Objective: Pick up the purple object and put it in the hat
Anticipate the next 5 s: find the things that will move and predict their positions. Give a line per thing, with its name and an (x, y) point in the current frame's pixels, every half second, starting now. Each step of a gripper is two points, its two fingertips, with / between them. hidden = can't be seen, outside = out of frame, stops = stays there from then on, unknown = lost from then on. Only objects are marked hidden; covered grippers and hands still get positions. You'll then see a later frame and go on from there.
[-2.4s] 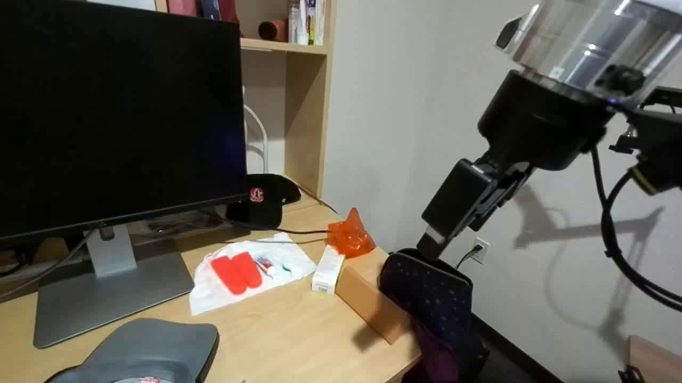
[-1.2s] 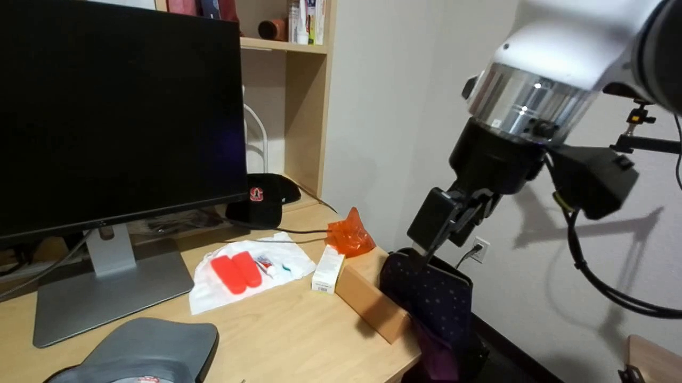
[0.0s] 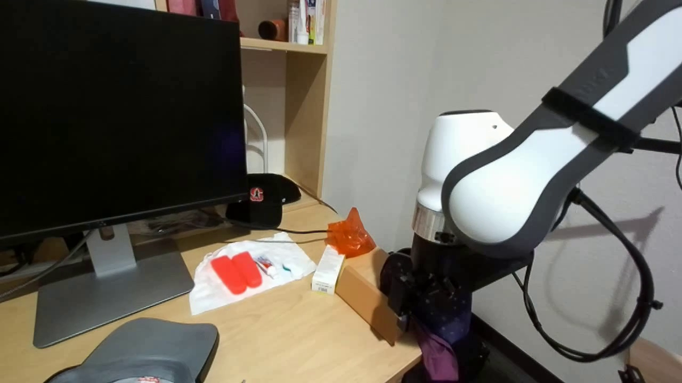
purple cloth: (435, 349) (435, 349) (435, 349) (433, 351) (426, 358) (420, 364) (418, 362) (424, 348) (429, 330) (429, 298) (432, 279)
tan triangular case: (372, 304) (372, 304) (372, 304) (370, 304) (365, 304) (360, 303) stops
black robot gripper: (401, 332)/(435, 311) (394, 337)/(431, 317) (390, 346)/(428, 328) (390, 356)/(427, 340) (392, 358)/(423, 345) (395, 360)/(418, 349) (400, 355)/(417, 346) (410, 337)/(420, 330) (416, 316)/(422, 312) (416, 281)/(422, 278) (422, 262)/(427, 259)

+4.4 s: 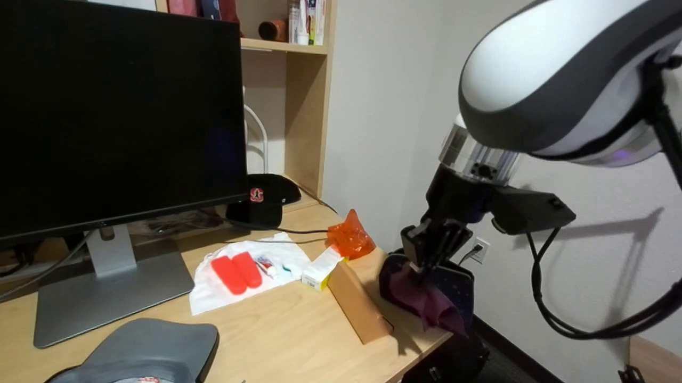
purple cloth: (428, 300) (433, 290) (423, 214) (345, 208) (300, 214) (238, 212) (199, 204) (182, 240) (146, 304) (128, 342) (142, 371)
black robot gripper: (415, 283)/(420, 280) (424, 273)/(429, 270) (408, 199)/(413, 196) (328, 192)/(334, 189) (286, 198)/(292, 194) (227, 193)/(234, 189) (186, 181)/(194, 178) (168, 218)/(175, 214) (133, 284)/(140, 280) (113, 326)/(121, 321) (112, 366)/(124, 360)

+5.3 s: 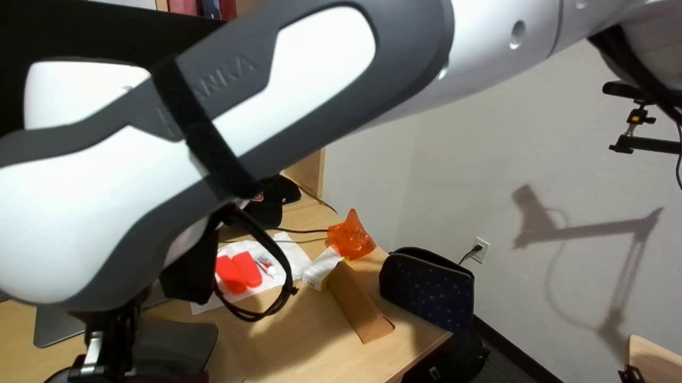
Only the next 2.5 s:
black robot gripper: (112, 382)/(131, 377) (127, 344)/(151, 300) (185, 297)/(220, 260) (247, 259)/(288, 230) (310, 237)/(347, 215) (372, 215)/(405, 200)

